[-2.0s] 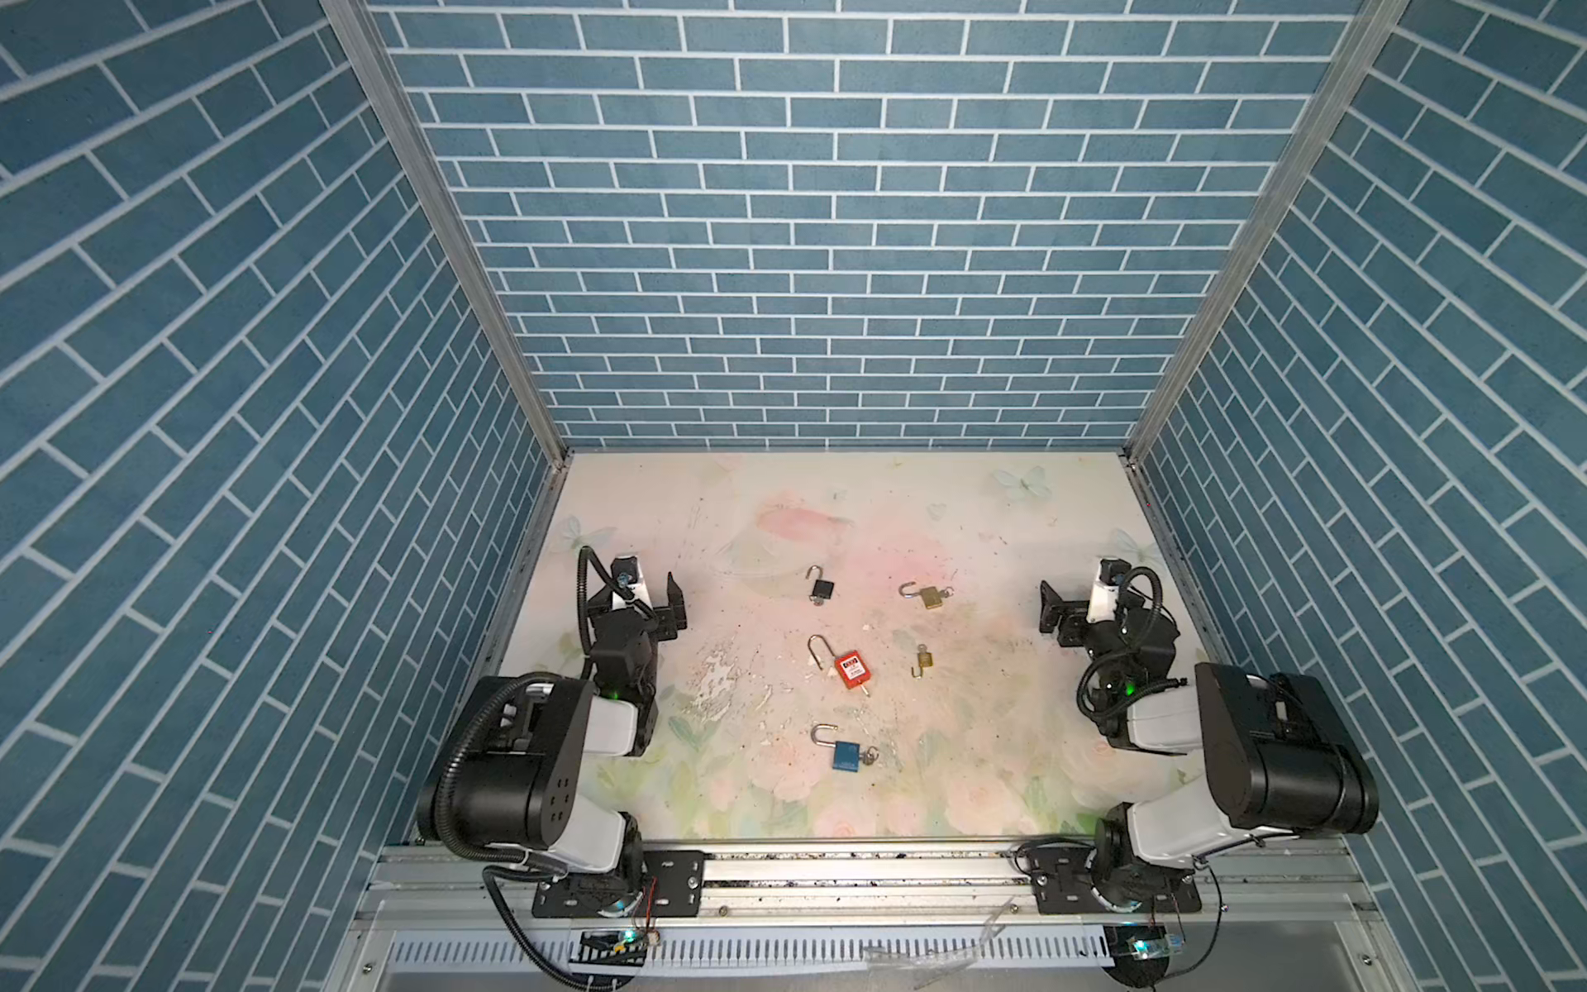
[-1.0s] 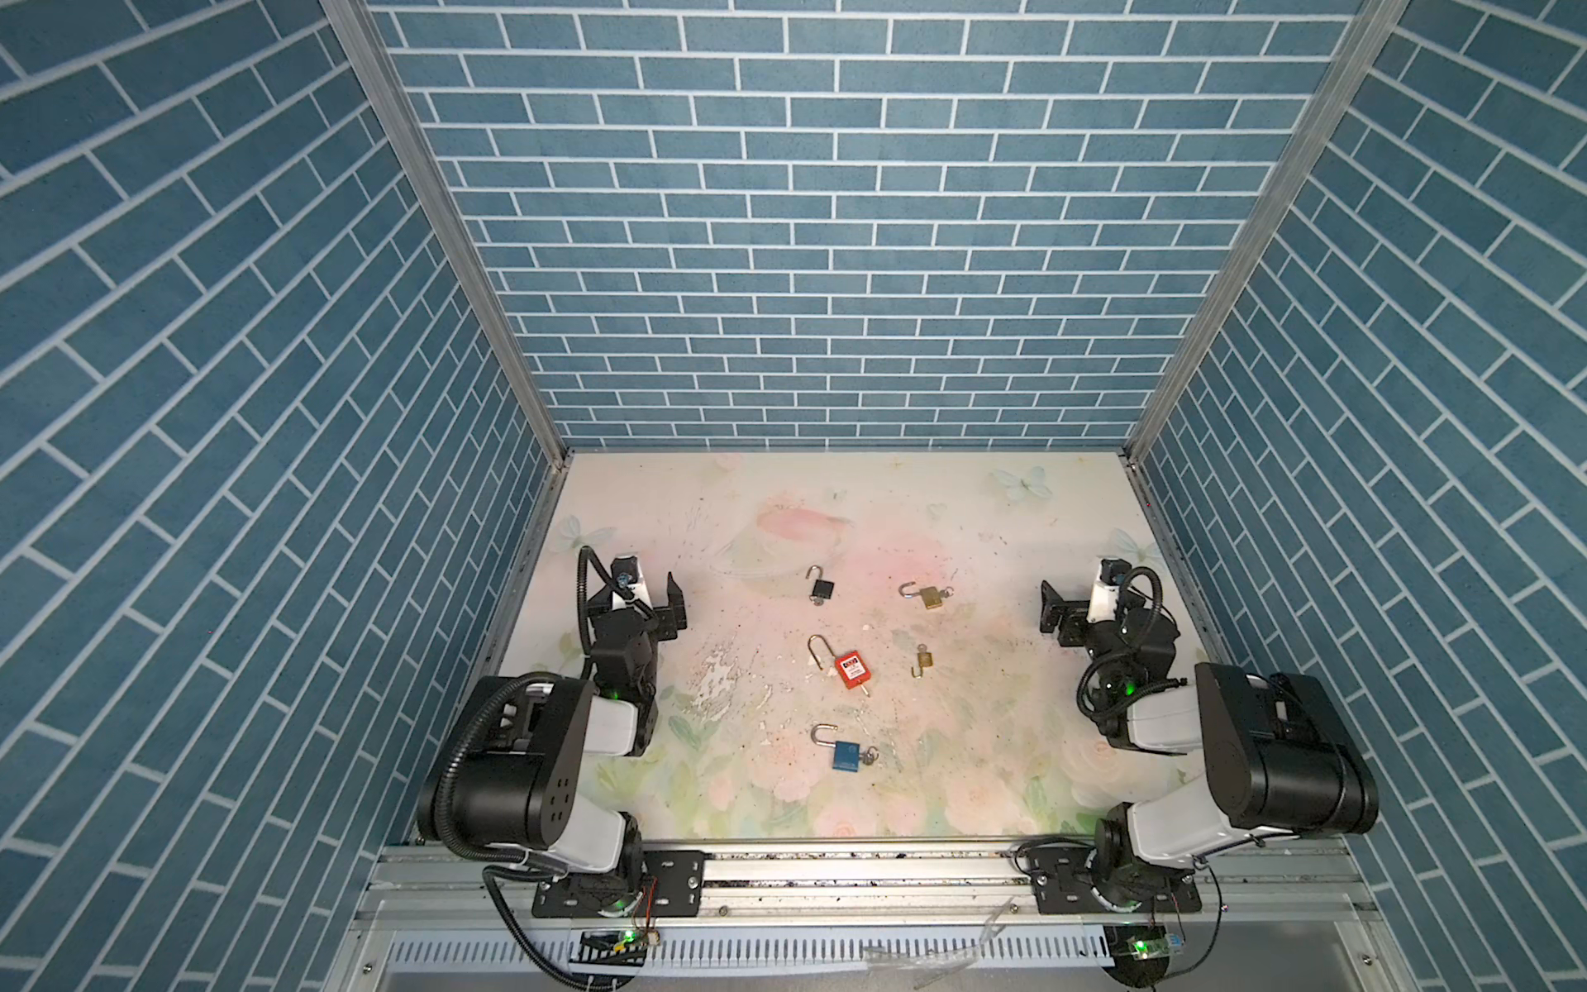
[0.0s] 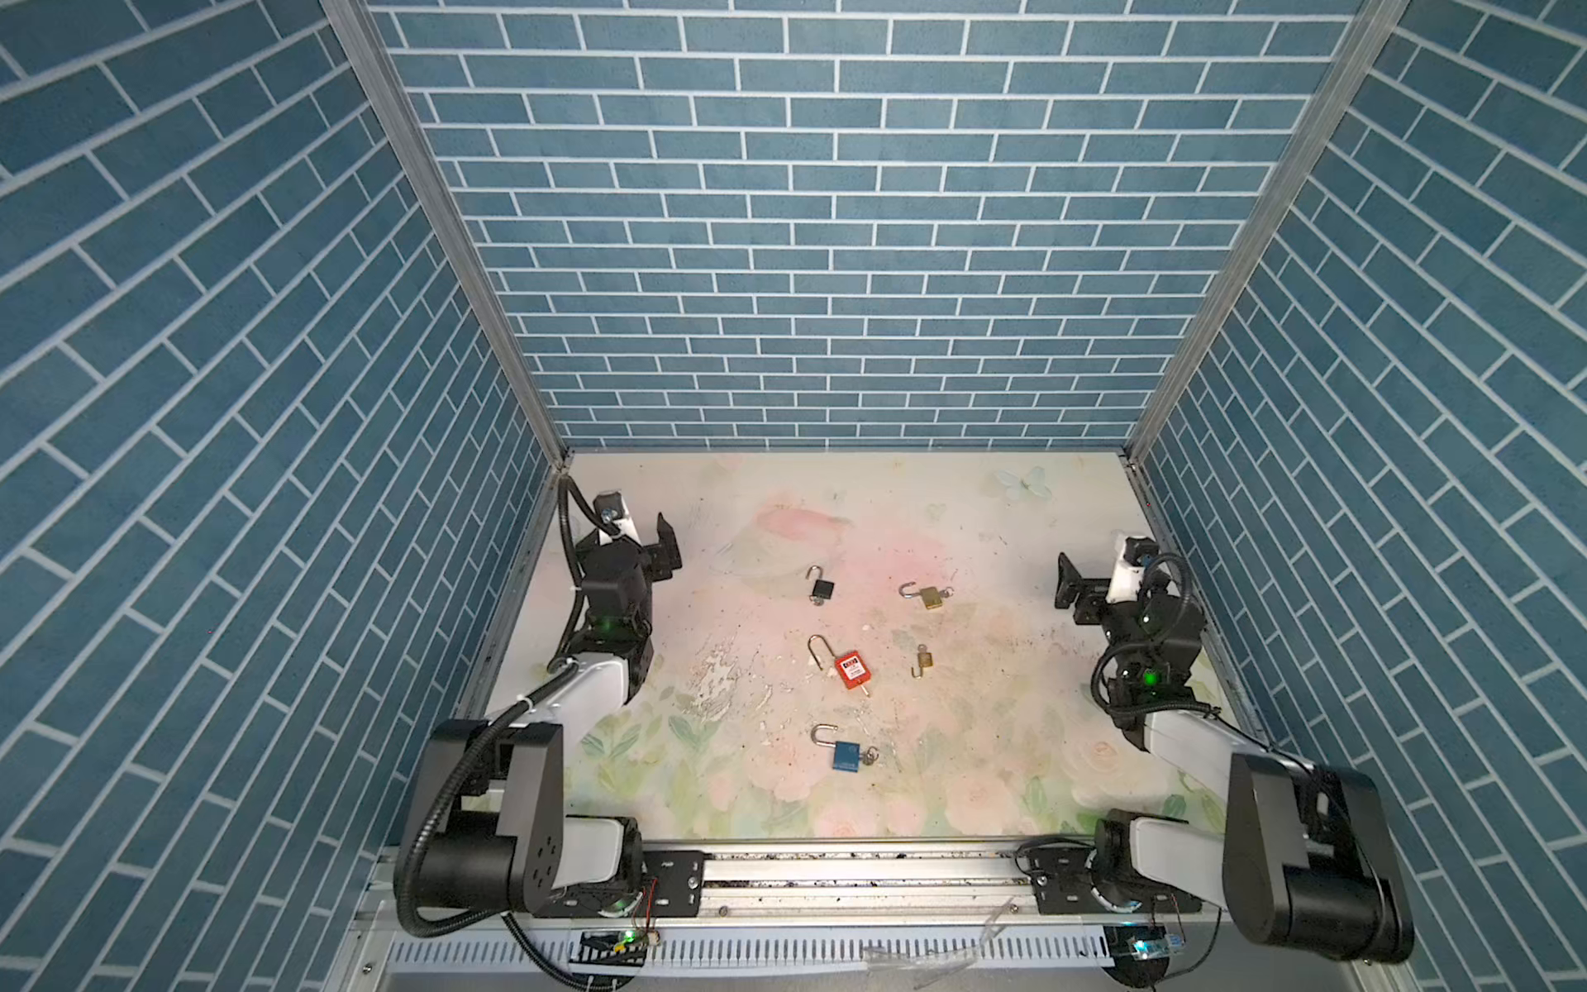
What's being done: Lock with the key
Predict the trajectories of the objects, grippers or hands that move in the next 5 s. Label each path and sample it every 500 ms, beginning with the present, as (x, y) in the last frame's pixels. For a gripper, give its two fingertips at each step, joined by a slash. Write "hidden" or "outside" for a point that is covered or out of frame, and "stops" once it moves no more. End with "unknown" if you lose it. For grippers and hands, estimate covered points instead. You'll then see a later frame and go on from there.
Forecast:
black padlock: (821, 585) (821, 585) (821, 585) (821, 585) (821, 585) (821, 585) hidden hidden hidden hidden (905, 592)
robot's left gripper: (603, 527)/(660, 517) (612, 513)/(635, 475) (697, 509)/(739, 480) (780, 574)/(831, 574) (796, 584)/(840, 587) (803, 588)/(838, 590) (810, 591)/(832, 592) (817, 585)/(836, 587) (863, 498)/(881, 509) (872, 586)/(878, 608) (892, 587)/(894, 610)
robot's right gripper: (1062, 555)/(1126, 555) (1098, 498)/(1149, 515) (985, 535)/(1031, 531) (881, 620)/(918, 576) (881, 640)/(916, 595) (874, 649)/(907, 602) (877, 644)/(912, 599) (900, 602)/(947, 568) (966, 540)/(1018, 531) (953, 554)/(999, 539) (925, 553)/(964, 540)

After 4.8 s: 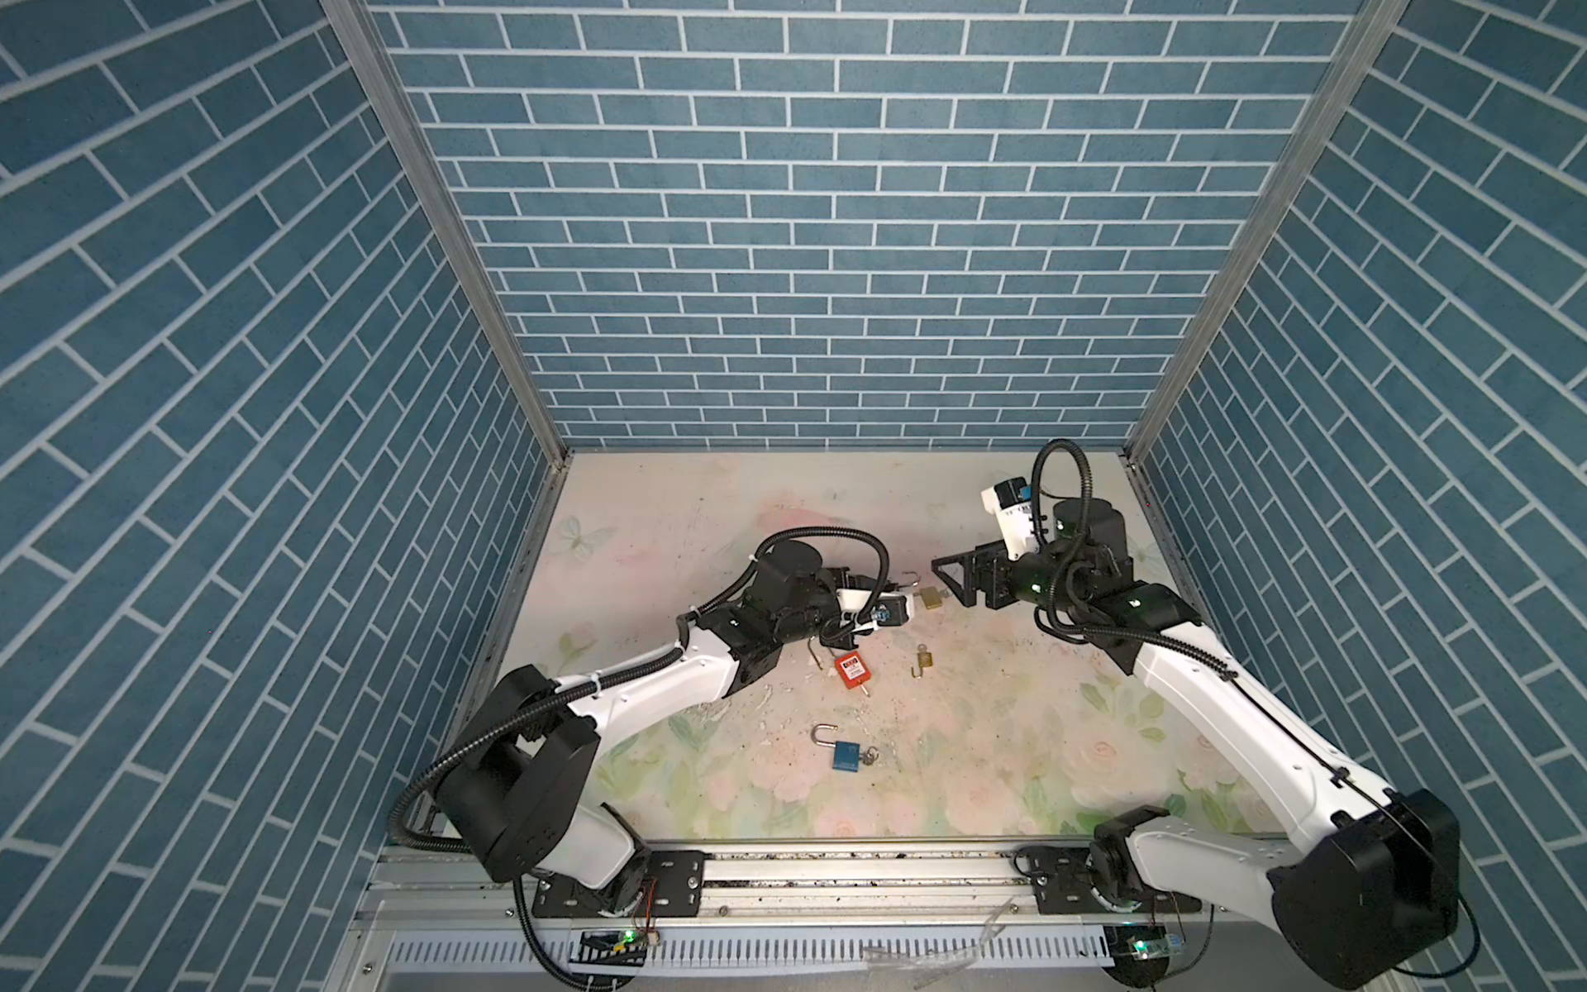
black padlock: (903, 590) (908, 595) (912, 593) (918, 603) (922, 605) (925, 598) (928, 589) stops
robot's left gripper: (888, 584)/(891, 607) (894, 592)/(895, 616) (898, 589)/(899, 612) (913, 601)/(913, 625) (919, 599)/(919, 623) (921, 599)/(920, 622) (930, 588)/(932, 612) (933, 588)/(936, 612) (931, 586)/(934, 610) (930, 581)/(934, 604) (927, 575)/(933, 598)
robot's right gripper: (934, 563)/(975, 551) (914, 560)/(953, 548) (920, 571)/(956, 561) (941, 555)/(981, 547) (925, 581)/(958, 571) (935, 583)/(963, 575) (972, 568)/(1002, 561) (953, 591)/(969, 582) (954, 594)/(961, 591) (953, 588)/(954, 588) (948, 582)/(949, 582)

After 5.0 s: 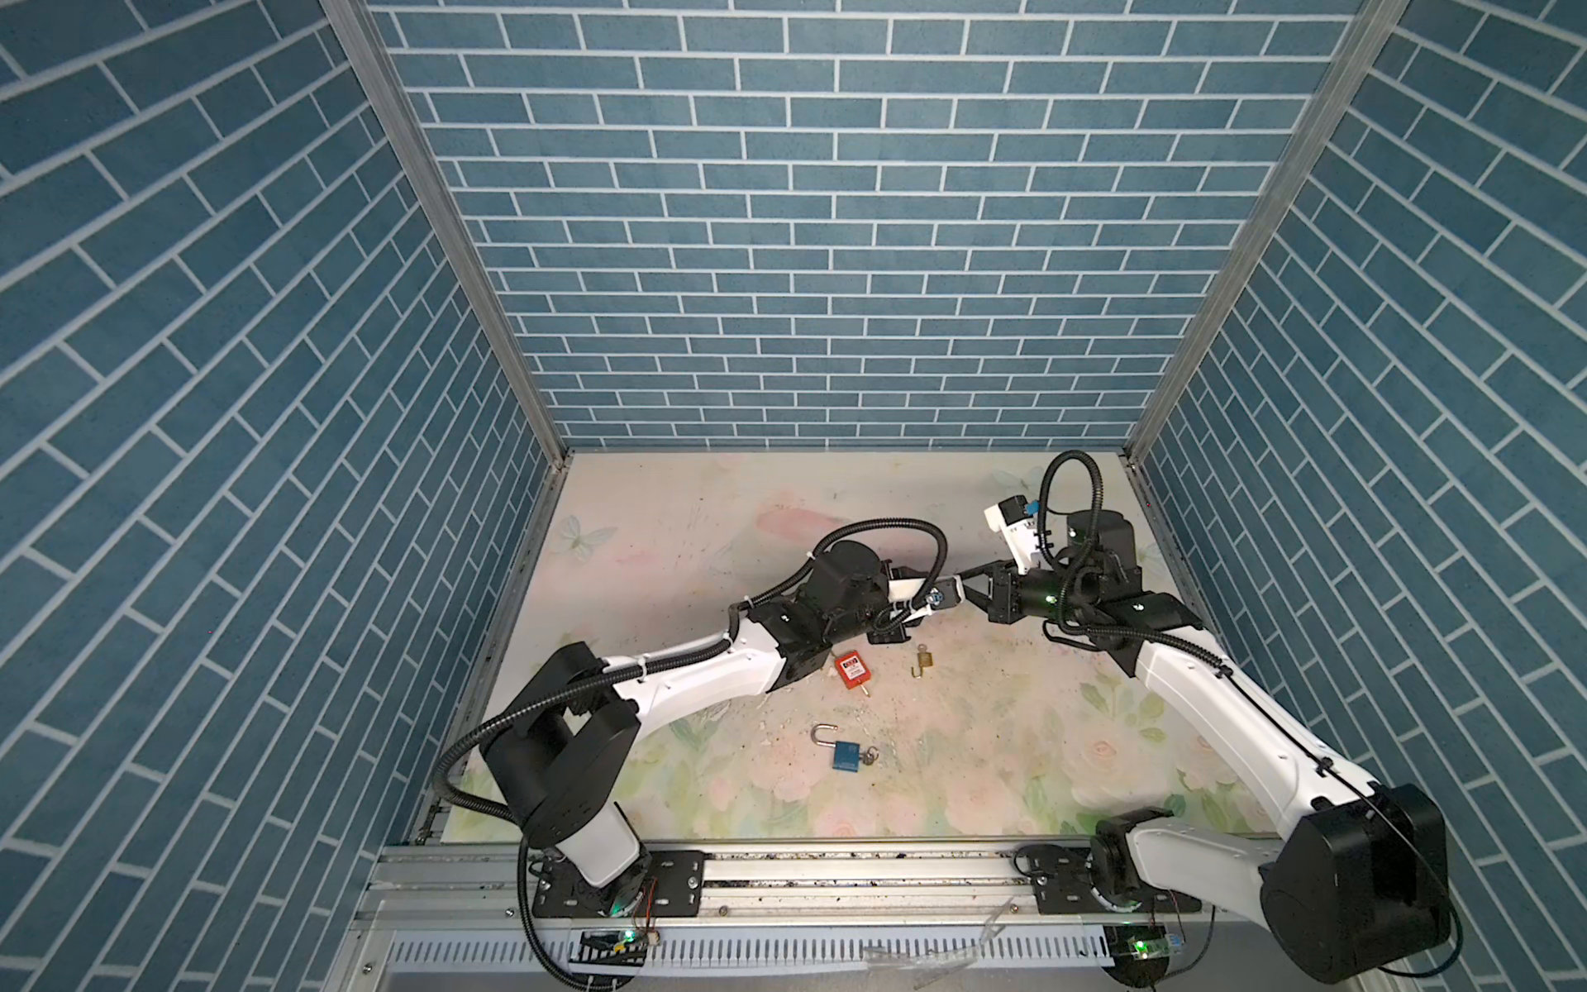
black padlock: (935, 580) (937, 580) (939, 582) (939, 582) (937, 577) (937, 562) (919, 553) (855, 544) (858, 554) stops
robot's left gripper: (927, 575)/(933, 598) (925, 577)/(932, 600) (923, 582)/(930, 604) (918, 591)/(926, 612) (914, 588)/(923, 608) (922, 567)/(935, 586) (908, 557)/(926, 567) (850, 553)/(863, 544) (857, 567)/(867, 555) stops
robot's right gripper: (948, 582)/(949, 582) (943, 583)/(945, 583) (938, 588)/(939, 588) (931, 598)/(932, 598) (924, 596)/(926, 596) (936, 563)/(941, 562) (969, 549)/(989, 532) (951, 609)/(970, 593) (912, 588)/(926, 577) (884, 584)/(894, 575) (870, 581)/(878, 573)

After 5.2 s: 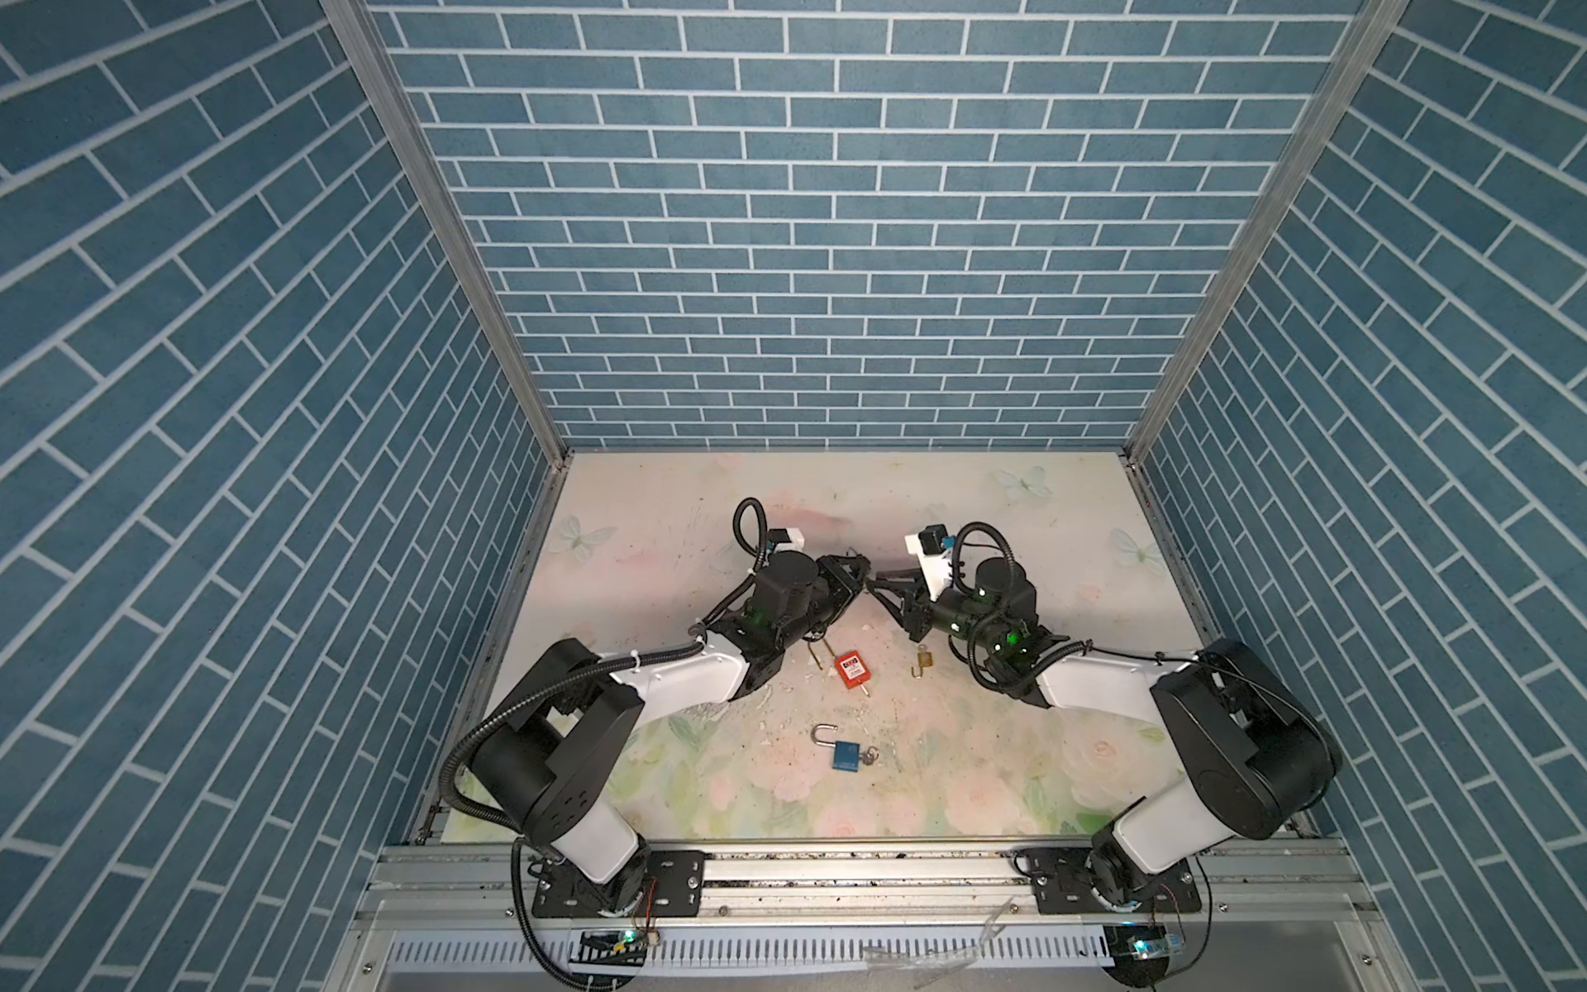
black padlock: (858, 560) (858, 560) (858, 560) (856, 560) (821, 531) hidden hidden hidden hidden (816, 590) (816, 590)
small silver key: (870, 578) (870, 578) (868, 575) (868, 575) (885, 608) (890, 608) (890, 608) (890, 608) (875, 595) (857, 579) (848, 583)
robot's left gripper: (856, 574)/(865, 561) (855, 573)/(865, 560) (855, 573)/(864, 559) (852, 571)/(860, 558) (812, 540)/(822, 527) (807, 569)/(826, 565) (810, 595)/(829, 595) (805, 594)/(825, 593) (802, 578)/(838, 578) (738, 509)/(786, 504) (696, 564)/(733, 539)
robot's right gripper: (868, 585)/(876, 577) (867, 581)/(872, 576) (867, 576)/(868, 575) (867, 576)/(868, 575) (888, 608)/(889, 607) (896, 609)/(896, 608) (896, 612)/(897, 612) (895, 613)/(896, 613) (893, 606)/(893, 606) (865, 578)/(866, 578) (849, 583)/(850, 583)

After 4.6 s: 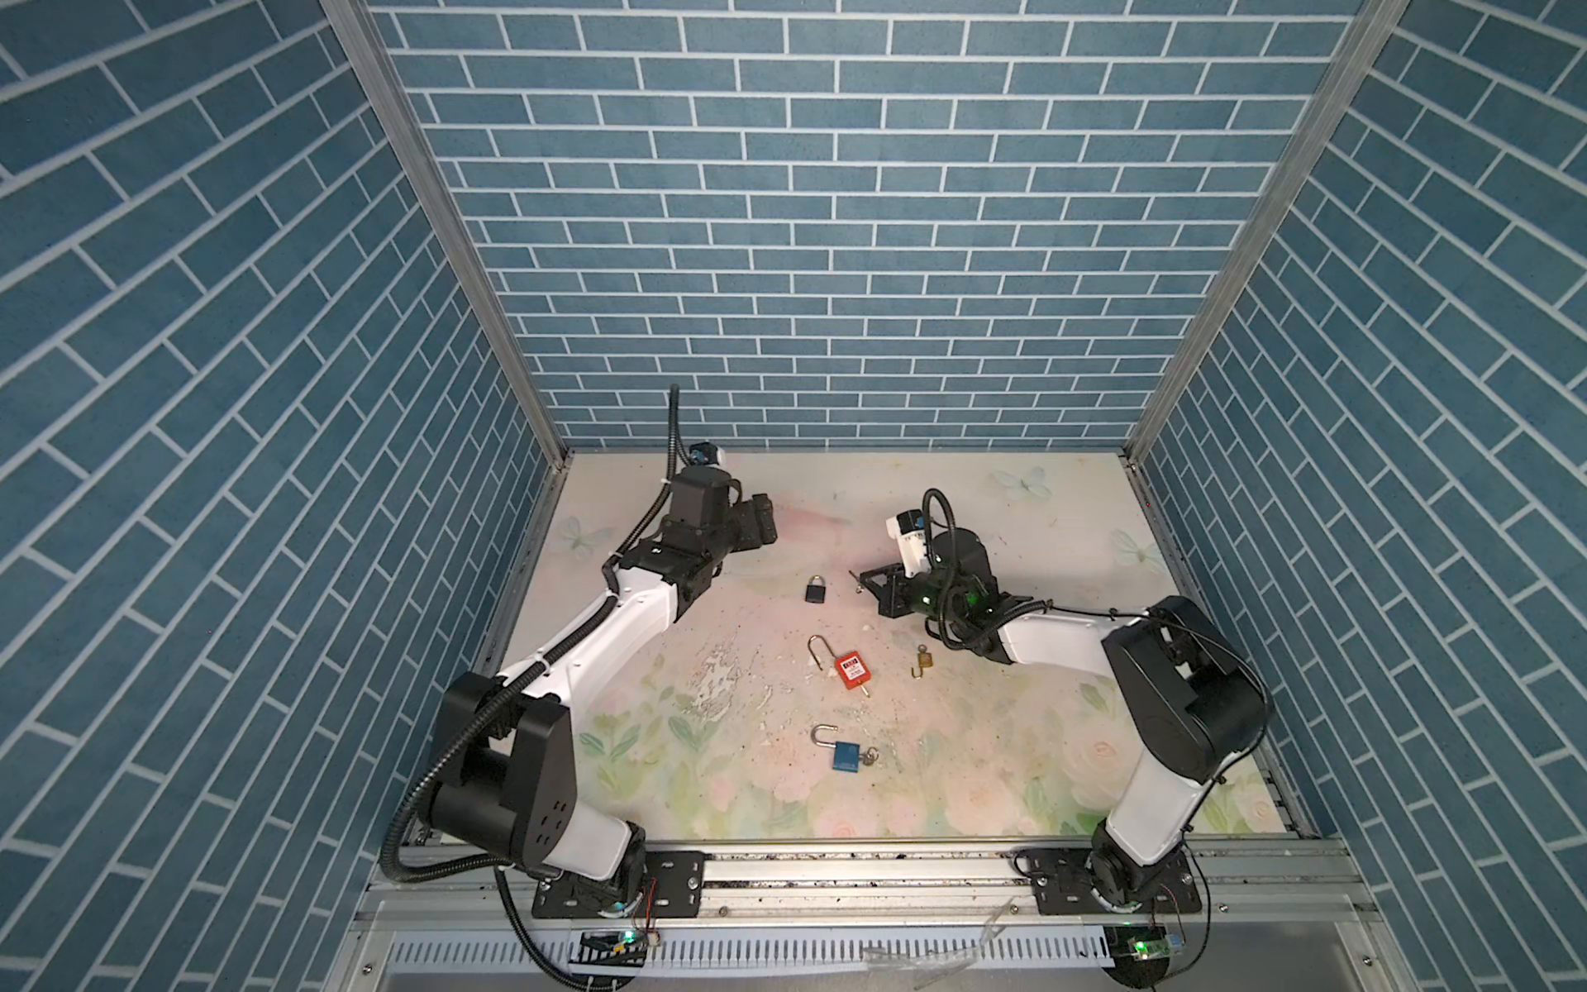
robot's left gripper: (716, 513)/(768, 504) (704, 561)/(741, 537) (714, 557)/(752, 535) (715, 559)/(753, 537) (719, 543)/(759, 524) (739, 519)/(789, 512) (784, 589)/(841, 596) (805, 674)/(859, 668) (835, 689)/(883, 675) (843, 672)/(884, 654) (833, 682)/(870, 664)
robot's right gripper: (860, 577)/(861, 577) (849, 587)/(849, 587) (843, 590)/(843, 590) (832, 591)/(836, 592) (832, 584)/(847, 585) (879, 552)/(902, 549) (924, 617)/(952, 610) (913, 678)/(940, 662) (915, 704)/(942, 684) (921, 714)/(948, 693) (919, 719)/(944, 698)

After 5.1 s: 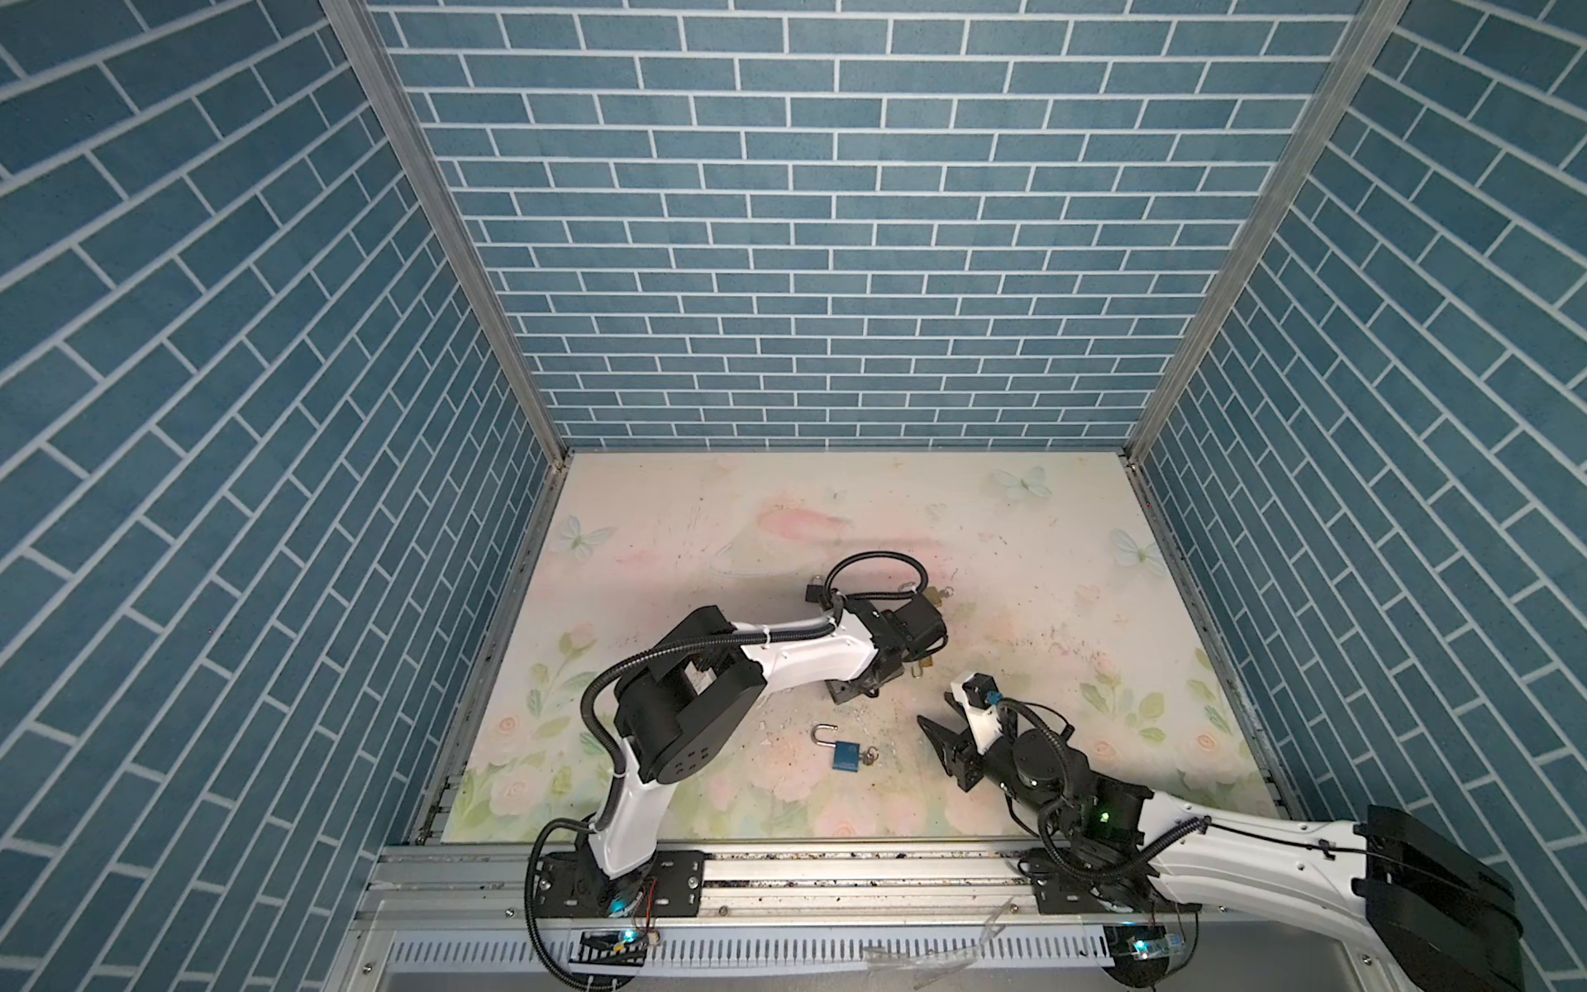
red padlock: hidden hidden hidden (893, 645) (890, 666) (892, 677) (892, 681) (885, 680) (880, 664) stops
robot's left gripper: (835, 680)/(870, 663) (839, 675)/(862, 664) (856, 639)/(882, 645) (870, 649)/(882, 677) (879, 656)/(882, 687) (876, 669)/(878, 700) (877, 678)/(877, 710) (873, 664)/(876, 695) (863, 646)/(869, 674) stops
robot's right gripper: (919, 719)/(944, 699) (923, 717)/(949, 698) (937, 642)/(971, 629) (967, 654)/(992, 630) (948, 686)/(972, 655) (930, 696)/(953, 666) (923, 689)/(936, 671) (920, 684)/(922, 683) (909, 671)/(910, 669) (897, 664)/(898, 663) (891, 667)/(892, 665)

